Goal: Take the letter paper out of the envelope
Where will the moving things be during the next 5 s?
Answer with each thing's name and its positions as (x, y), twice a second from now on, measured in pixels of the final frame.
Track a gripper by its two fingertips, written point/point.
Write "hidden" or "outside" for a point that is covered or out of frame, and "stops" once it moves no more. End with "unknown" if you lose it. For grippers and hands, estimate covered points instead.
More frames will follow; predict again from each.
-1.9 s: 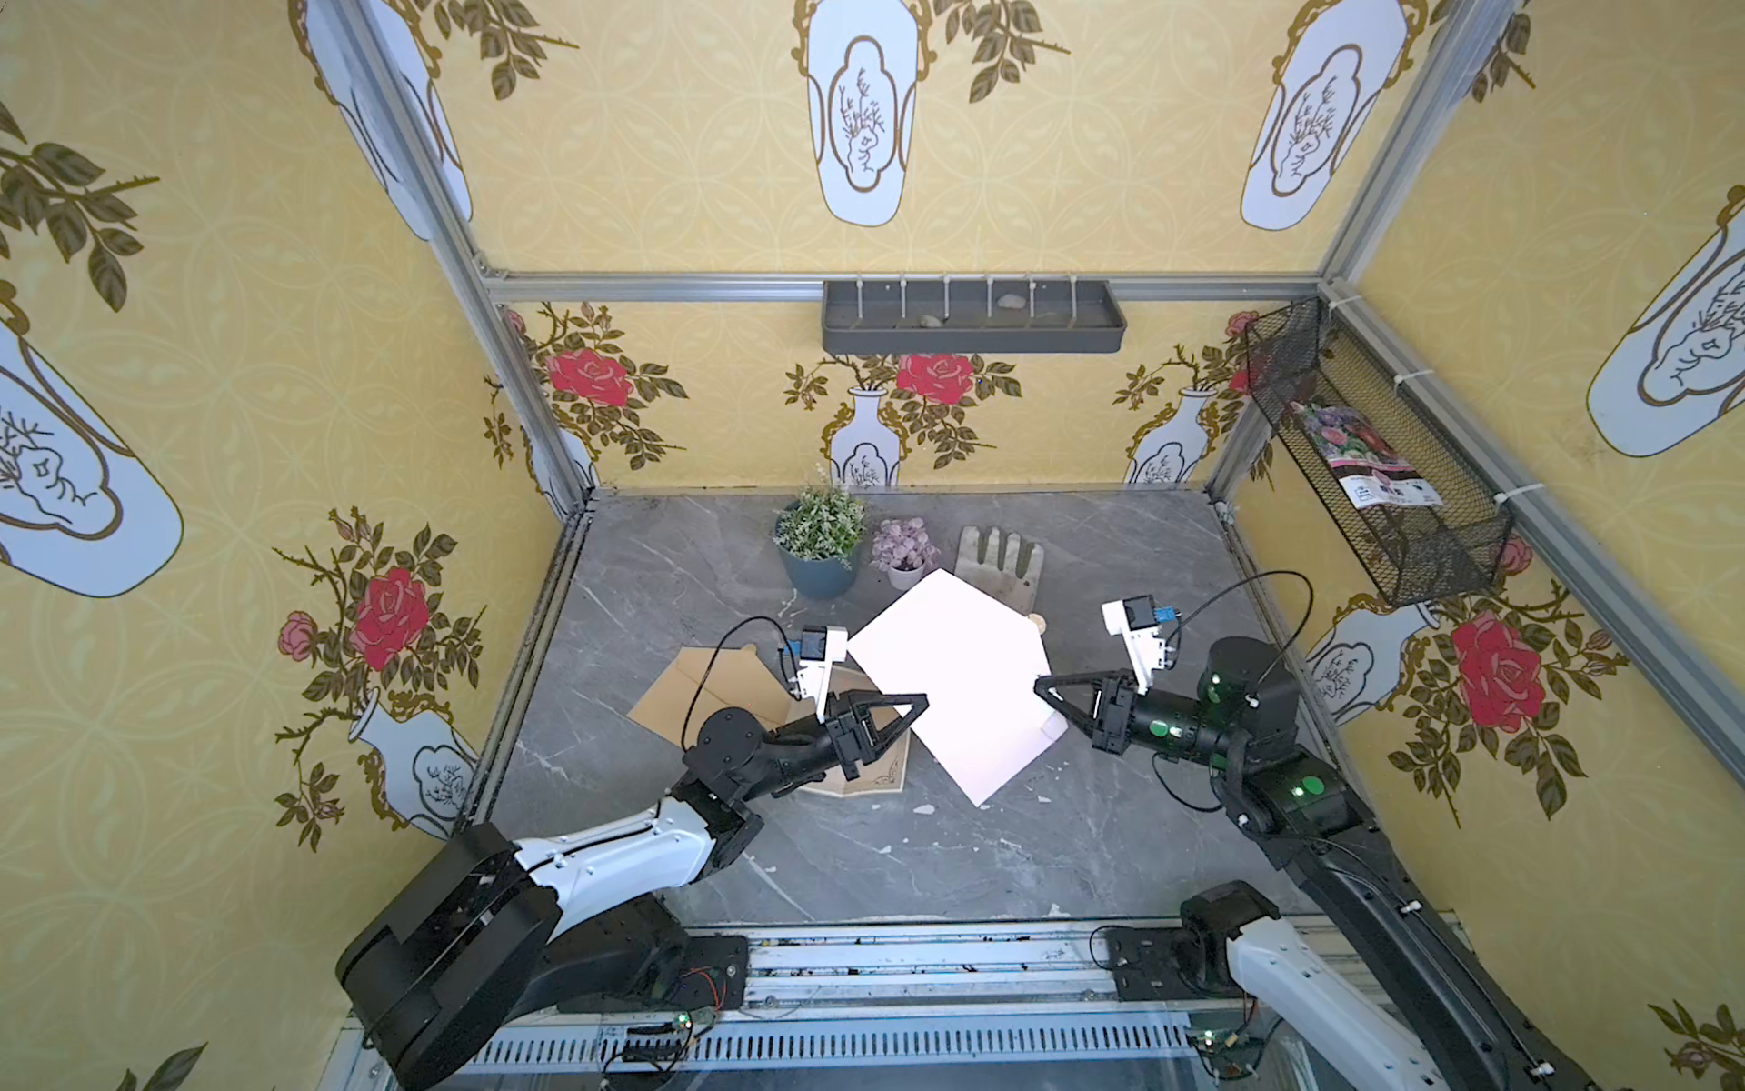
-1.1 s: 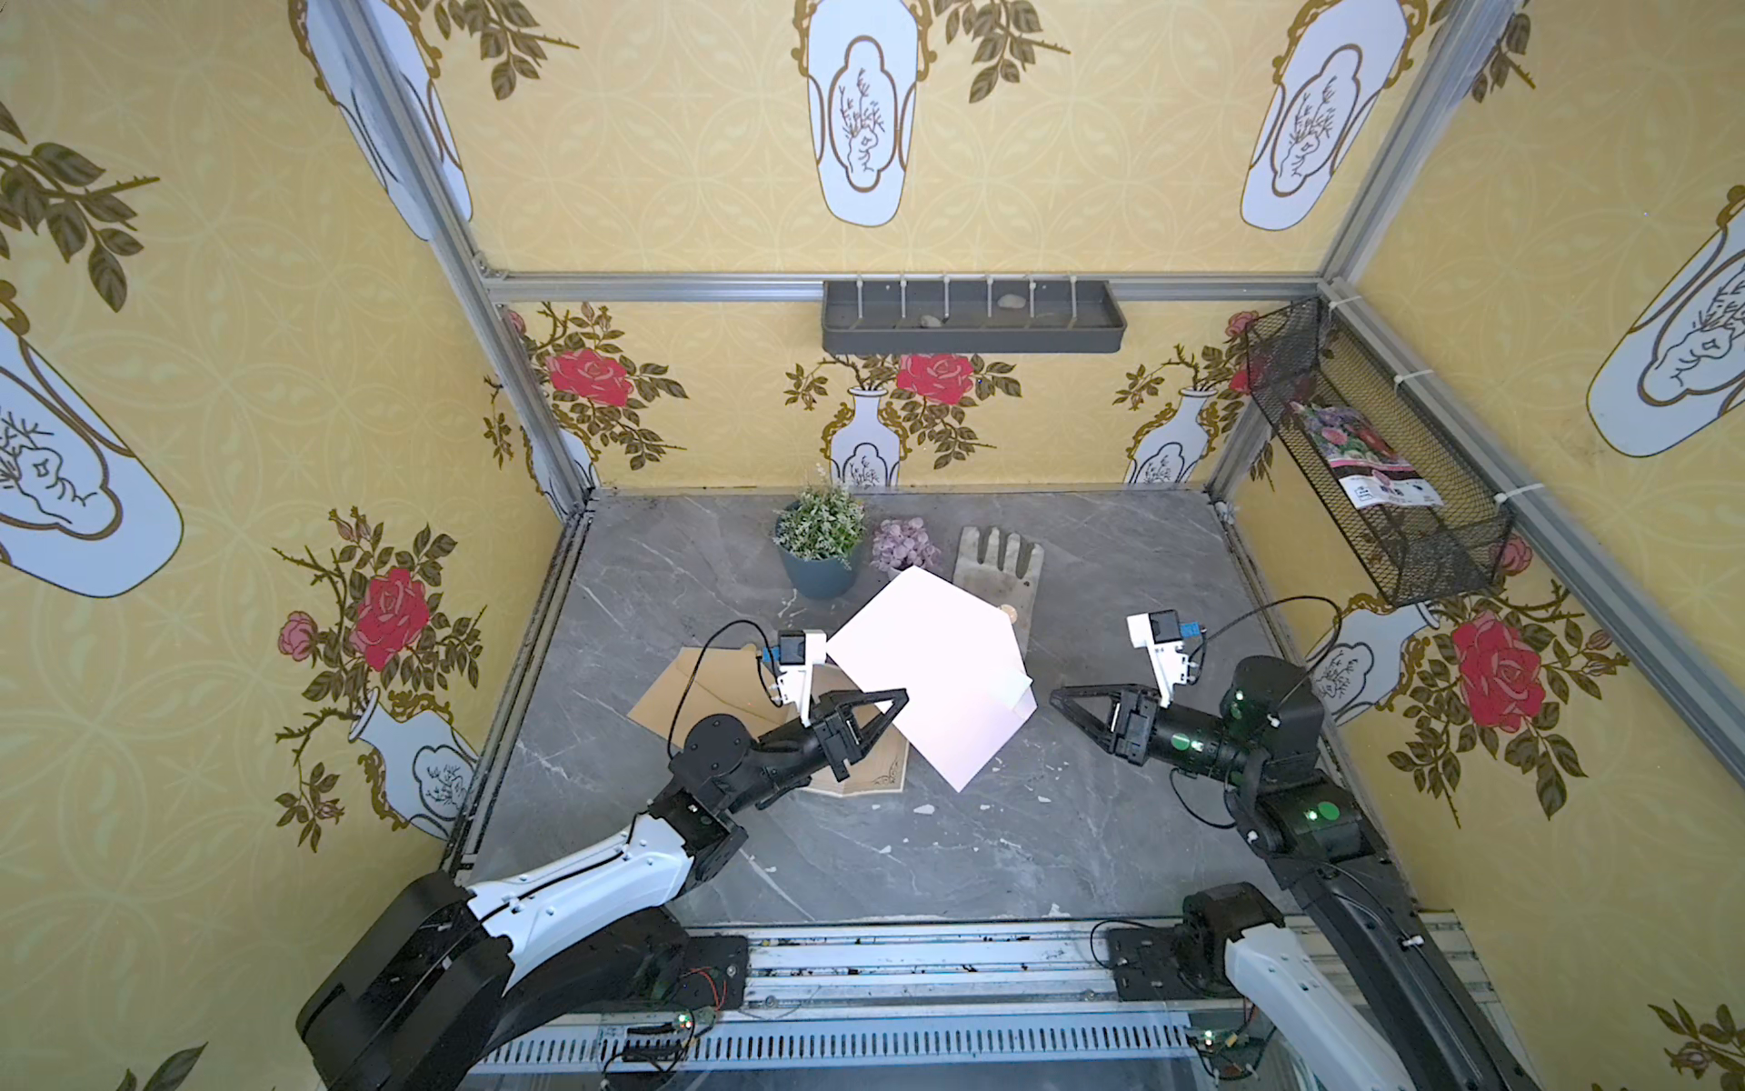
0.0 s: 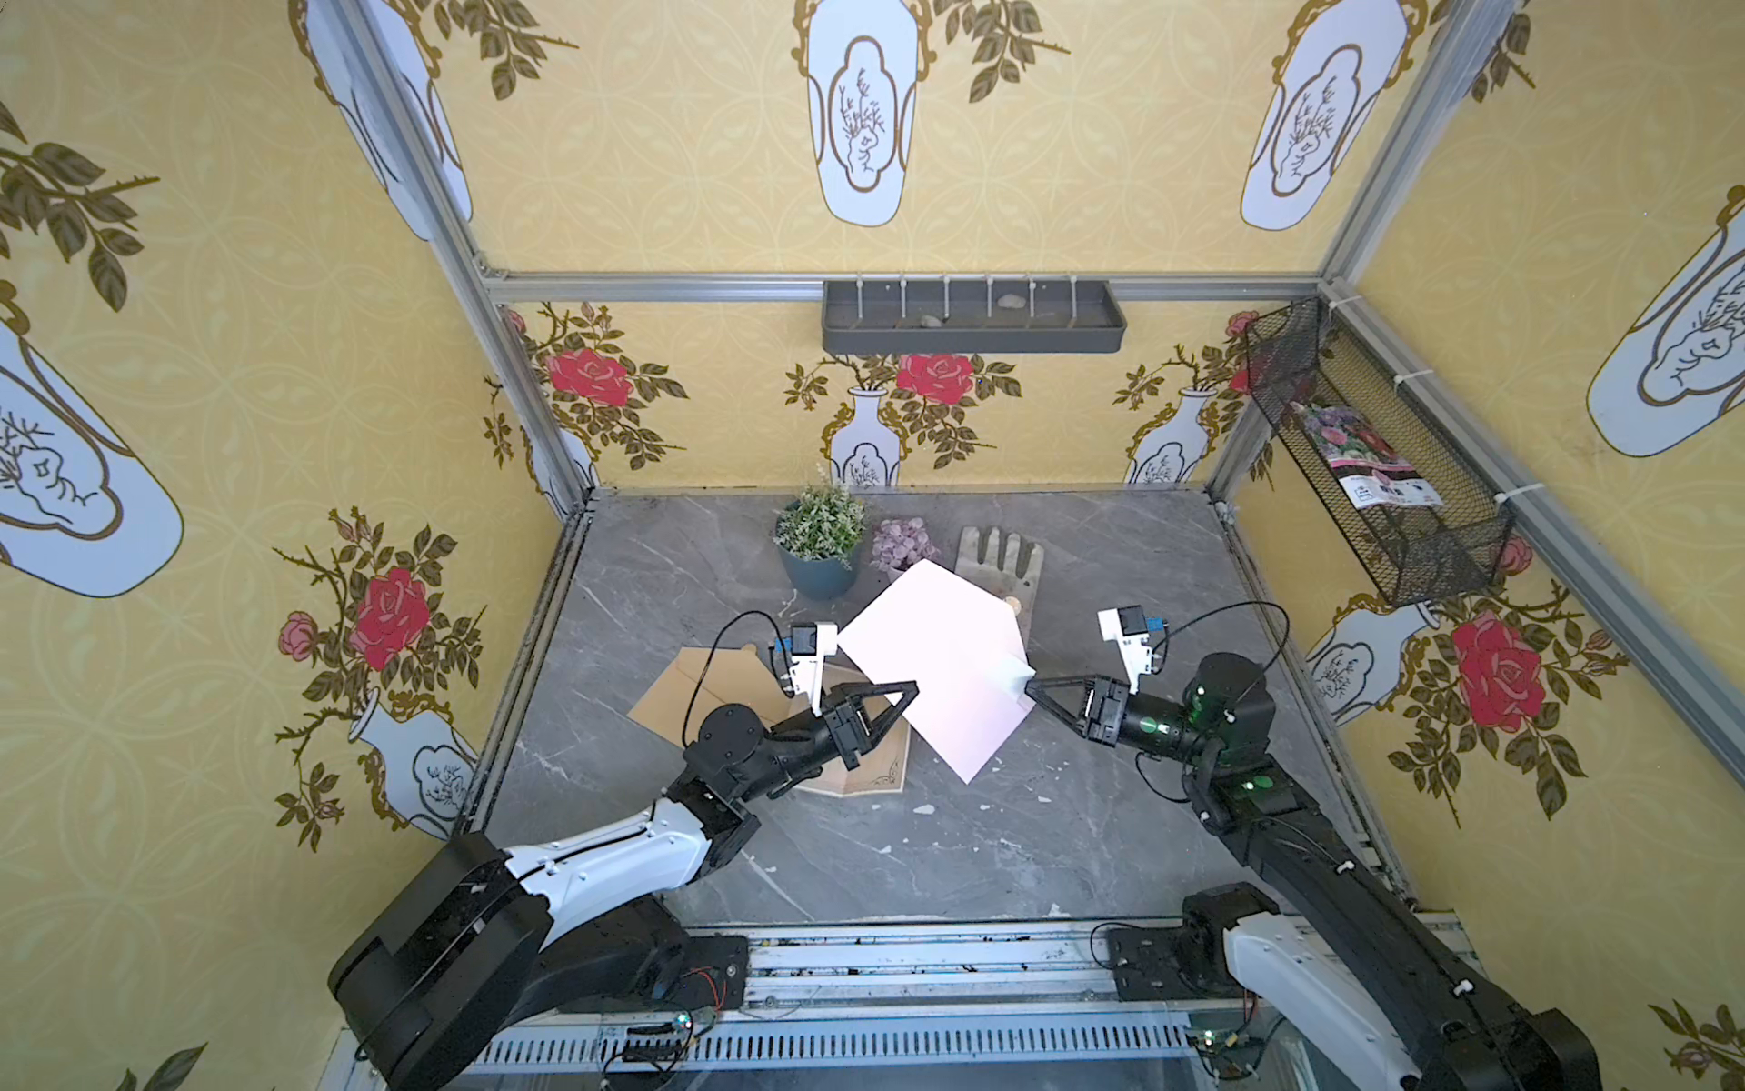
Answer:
pink envelope: (941, 668) (949, 666) (949, 667) (951, 678) (964, 698) (976, 719) (999, 733) stops
folded letter paper: (943, 666) (949, 663) (956, 662) (986, 655) (1036, 644) (1086, 632) (1141, 632) (1133, 640) (1111, 652) (1078, 666) (1031, 668)
robot's left gripper: (916, 688)/(917, 688) (924, 685)/(924, 685) (923, 685)/(924, 685) (915, 691)/(916, 691) (897, 697)/(897, 698) (942, 716)/(942, 716) (967, 729)/(967, 729) (957, 722)/(966, 716) (951, 706)/(963, 702) stops
robot's right gripper: (1026, 686)/(1030, 686) (1026, 682)/(1027, 681) (1028, 679)/(1028, 679) (1059, 659)/(1059, 659) (1093, 644)/(1093, 643) (1130, 643)/(1130, 643) (1195, 649)/(1195, 649) (1188, 656)/(1189, 657) (1174, 662)/(1174, 662) (1148, 675)/(1148, 675) (1092, 671)/(1092, 671)

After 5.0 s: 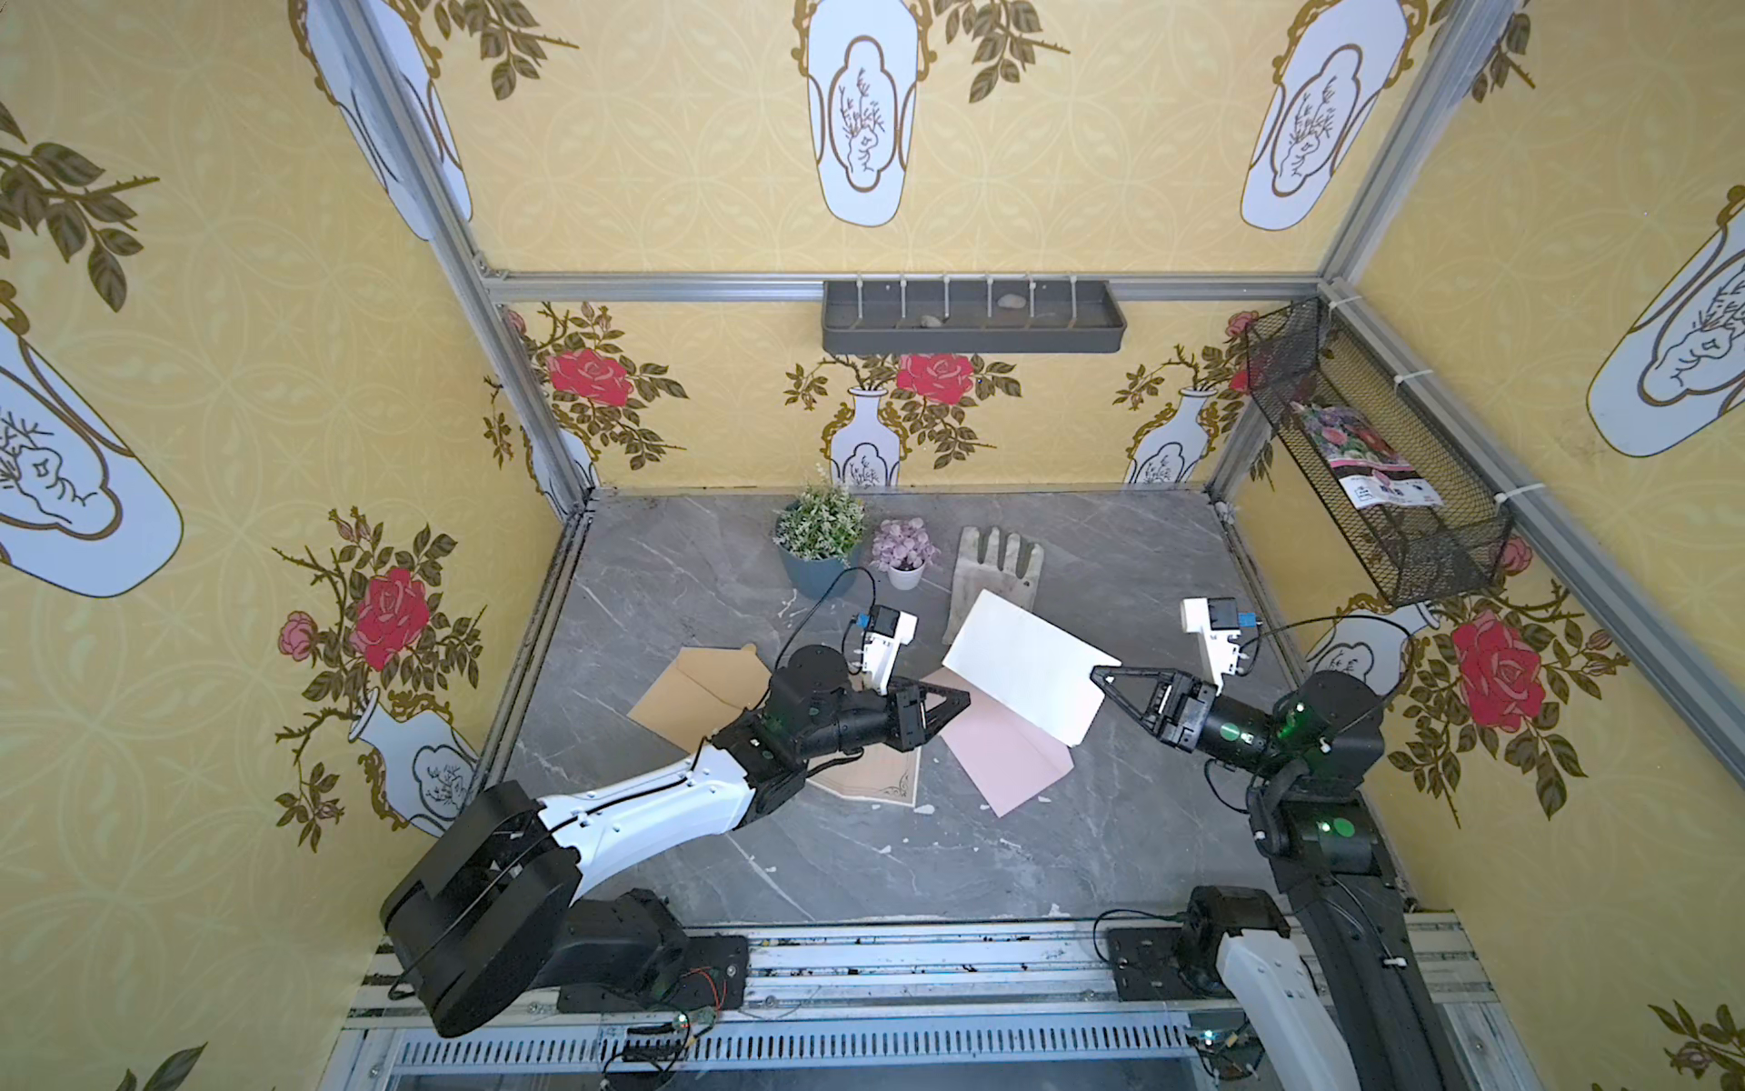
folded letter paper: (1031, 668) (995, 663) (987, 682) (985, 686) (984, 692) (984, 686) (991, 657) (998, 643) (995, 643) (982, 643) (963, 655)
robot's left gripper: (960, 696)/(969, 699) (936, 689)/(949, 693) (929, 693)/(943, 697) (928, 692)/(942, 696) (929, 694)/(943, 698) (927, 694)/(941, 698) (905, 697)/(924, 702) (899, 684)/(914, 688) (901, 667)/(910, 672) (902, 665)/(911, 670) (904, 652)/(913, 656)
robot's right gripper: (1092, 671)/(1092, 671) (1068, 670)/(1068, 670) (1049, 682)/(1049, 682) (1039, 692)/(1040, 692) (1035, 699)/(1035, 699) (1038, 698)/(1038, 698) (1054, 664)/(1054, 664) (1050, 657)/(1050, 657) (1055, 652)/(1054, 651) (1050, 650)/(1049, 649) (1037, 670)/(1037, 669)

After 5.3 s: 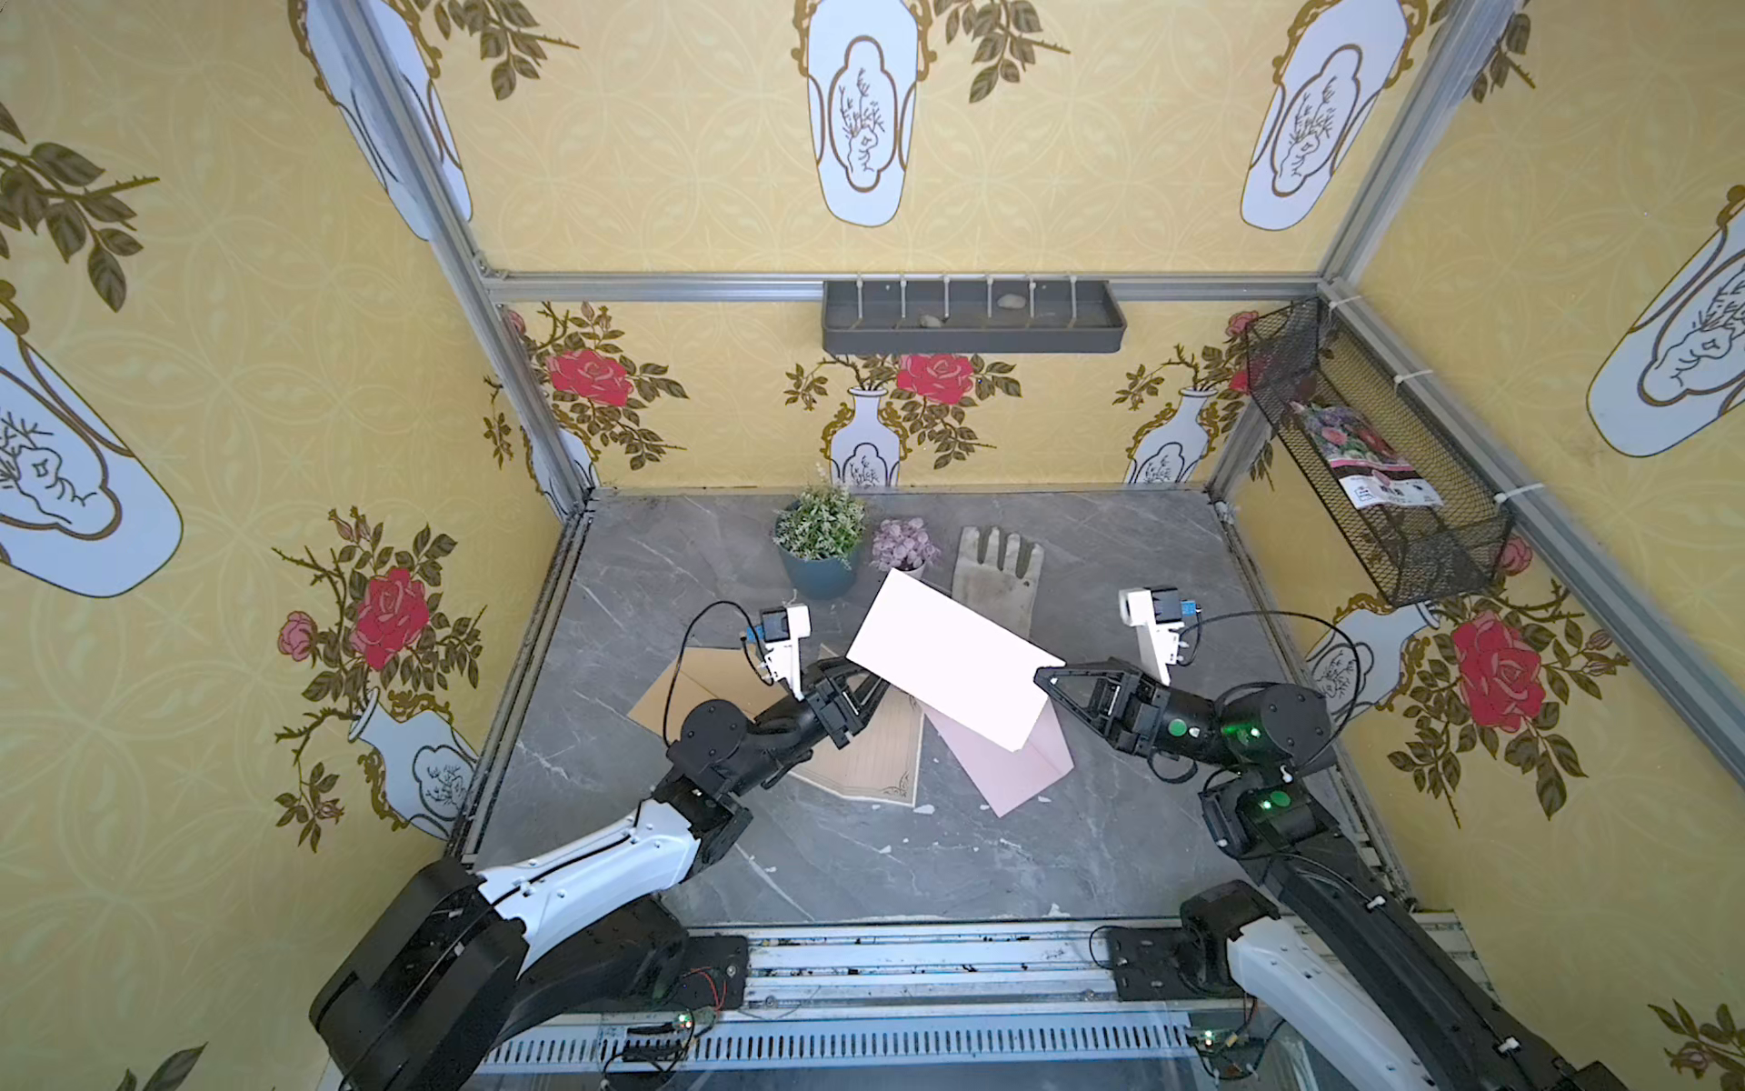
folded letter paper: (954, 660) (960, 652) (967, 649) (1003, 670) (1049, 693) (969, 773) (962, 802) stops
robot's right gripper: (1036, 674)/(1036, 674) (1033, 666)/(1033, 666) (1024, 656)/(1024, 656) (1052, 680)/(1052, 680) (1101, 689)/(1101, 689) (1018, 755)/(1018, 755) (1024, 804)/(1025, 805) (1034, 729)/(1070, 743) (1042, 717)/(1077, 737) (1026, 704)/(1042, 713) (1043, 696)/(1045, 696)

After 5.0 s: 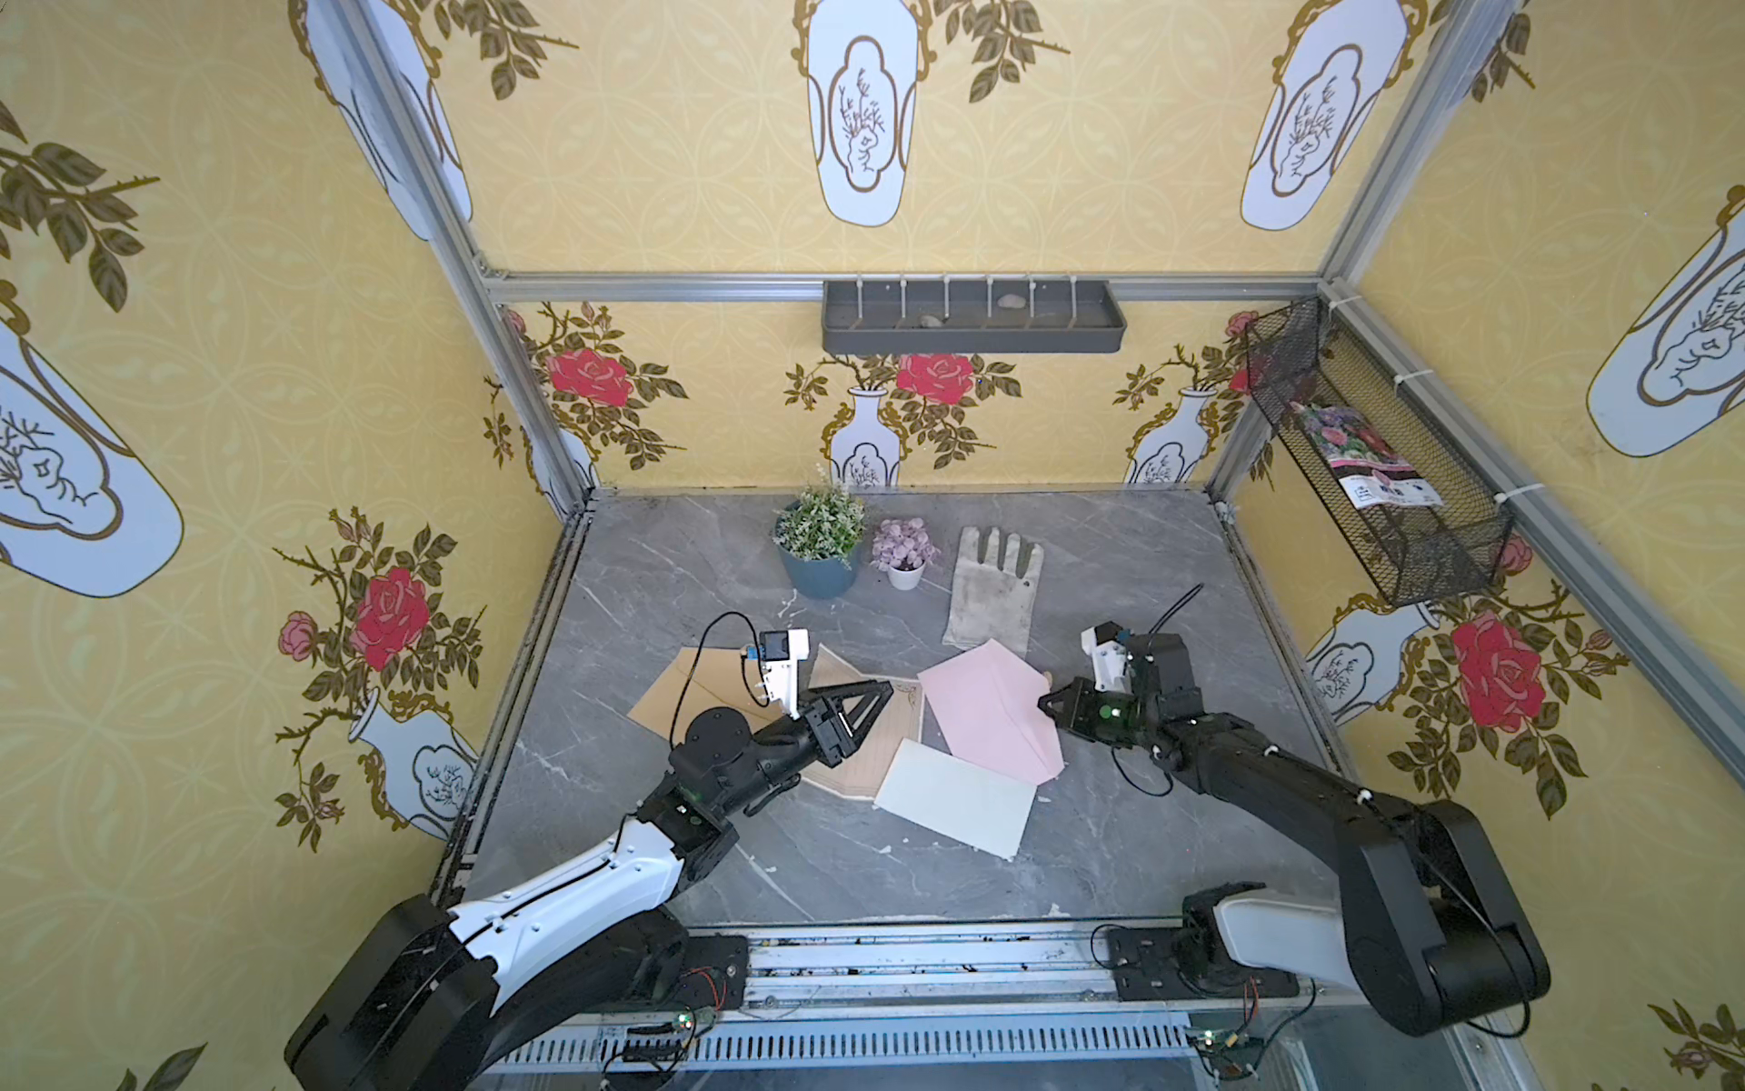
pink envelope: (992, 717) (1115, 693) stops
folded letter paper: (957, 799) (957, 805) (957, 805) (957, 805) (957, 805) (957, 805) (970, 798) (980, 796) (982, 794) (991, 792) (1008, 785)
robot's left gripper: (879, 686)/(891, 688) (877, 687)/(889, 689) (874, 689)/(887, 692) (858, 690)/(875, 689) (794, 714)/(819, 707) (800, 727)/(826, 718) (800, 719)/(825, 711) (804, 722)/(829, 714) (814, 723)/(839, 714) stops
robot's right gripper: (1041, 700)/(1041, 701) (1164, 689)/(1164, 690) (1160, 677)/(1176, 704) (1003, 757)/(1031, 754) (897, 797)/(945, 768) (874, 825)/(914, 787) (908, 793)/(924, 780) (939, 765)/(940, 764) (908, 814)/(944, 780) (931, 795)/(958, 772) (961, 774)/(967, 769)

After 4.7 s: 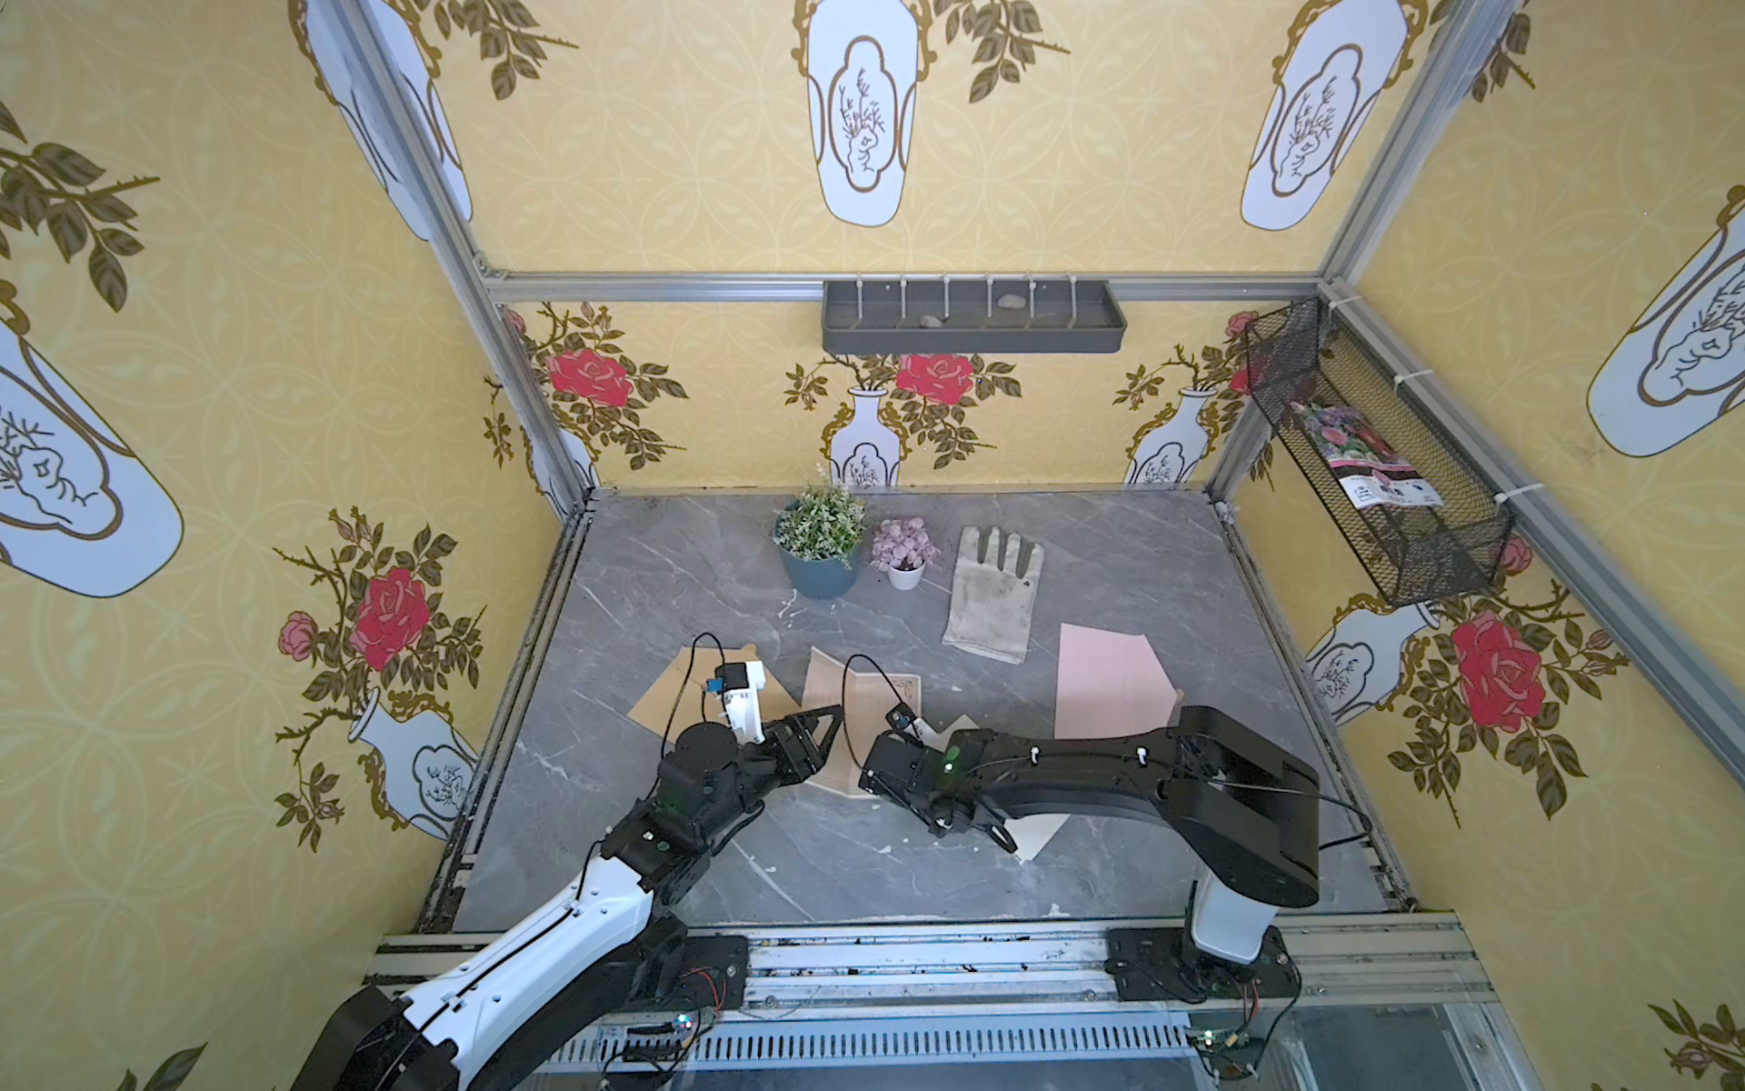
folded letter paper: (995, 791) (1012, 782) (1019, 774) (1053, 769) (1045, 772) (990, 764) (1005, 765) (1001, 769) (996, 772) (984, 776) (980, 783)
robot's left gripper: (818, 717)/(841, 711) (818, 719)/(842, 711) (831, 716)/(853, 710) (894, 722)/(914, 721) (916, 715)/(935, 715) (914, 718)/(933, 718) (920, 714)/(938, 714) (988, 717)/(1000, 720) (986, 753)/(993, 754) (957, 769)/(965, 770) (954, 788)/(960, 789)
robot's right gripper: (945, 786)/(966, 769) (968, 768)/(969, 767) (981, 744)/(982, 744) (1056, 734)/(1057, 734) (1057, 724)/(1058, 725) (1018, 712)/(1019, 712) (1027, 719)/(1029, 720) (1028, 729)/(1030, 729) (1035, 735)/(1037, 736) (1040, 742)/(1041, 742) (1040, 749)/(1041, 750)

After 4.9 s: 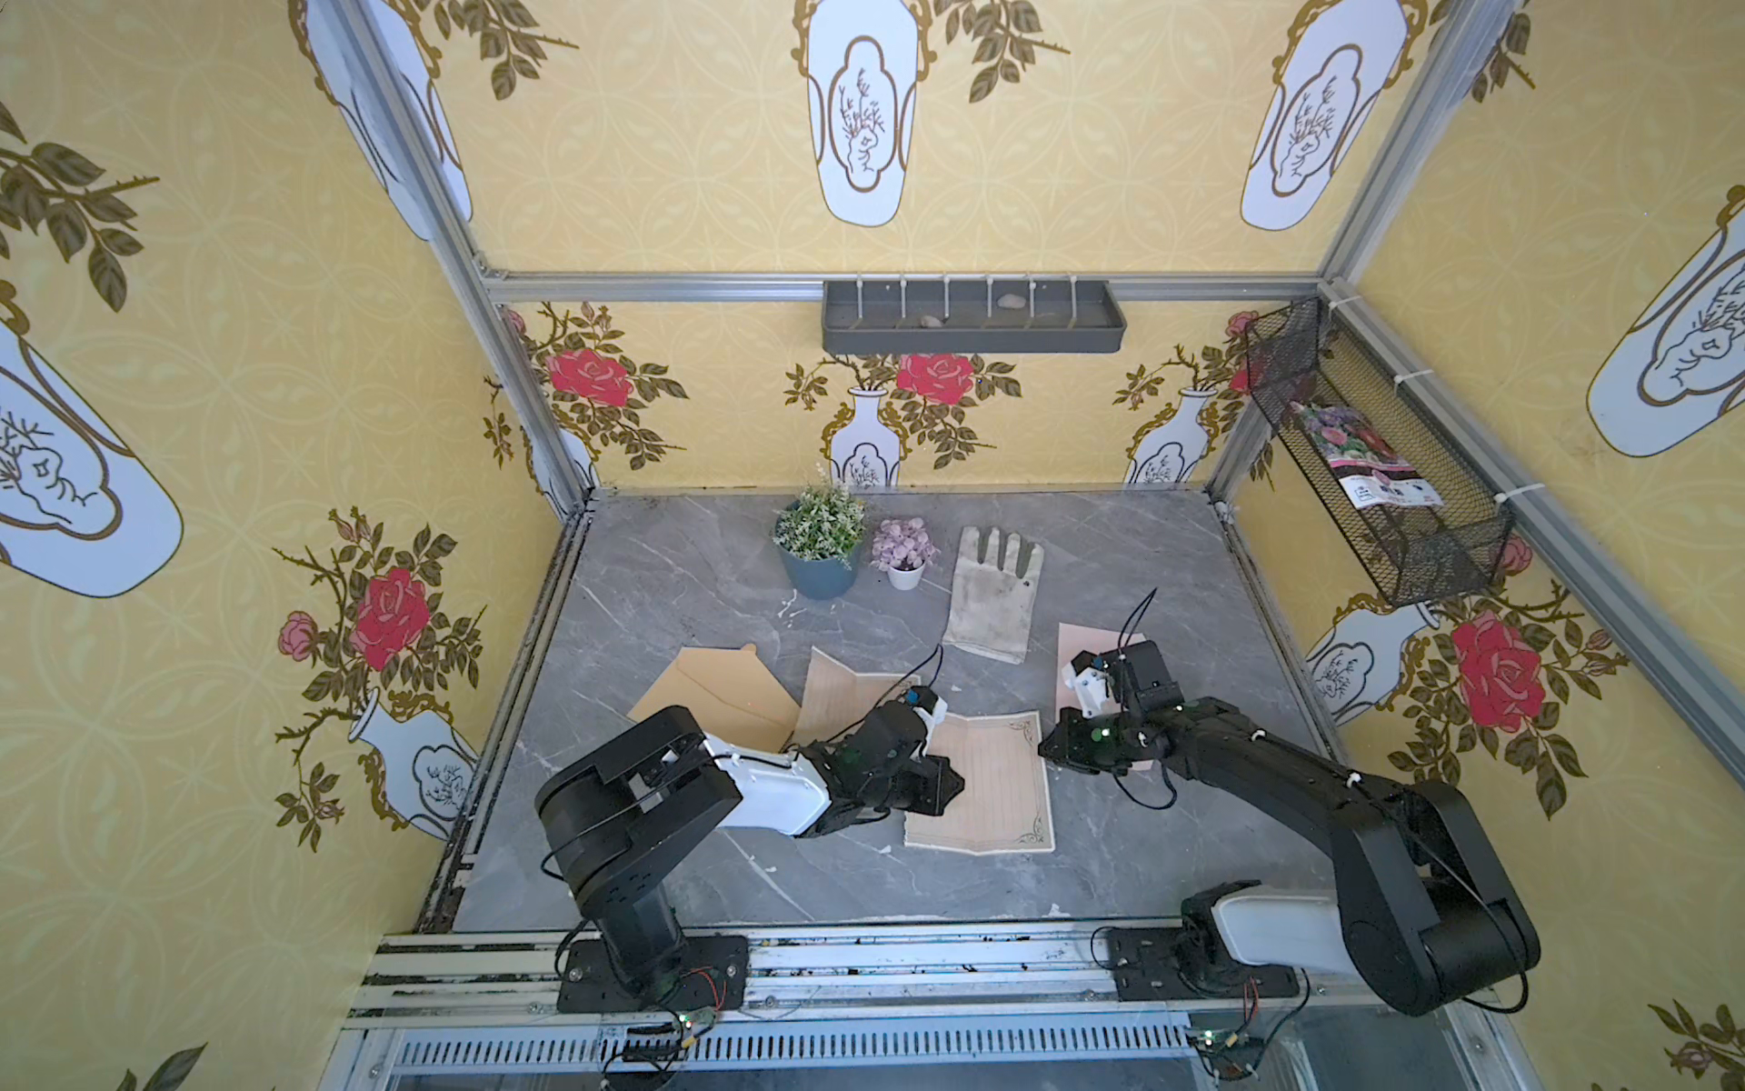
robot's left gripper: (957, 784)/(964, 785) (960, 787)/(965, 788) (965, 787)/(970, 788) (972, 783)/(976, 784) (973, 787)/(976, 787) (970, 789)/(973, 789) (967, 786)/(973, 786) (953, 719)/(970, 722) (698, 638)/(764, 627) (621, 658)/(680, 640) (620, 664)/(682, 646)
robot's right gripper: (1039, 749)/(1040, 750) (1036, 749)/(1037, 750) (1012, 720)/(1019, 719) (994, 728)/(1000, 728) (992, 753)/(993, 753) (1008, 764)/(1009, 764) (1008, 760)/(1010, 760) (1011, 716)/(1039, 721) (1161, 629)/(1214, 659) (1152, 658)/(1215, 677) (1143, 661)/(1205, 672)

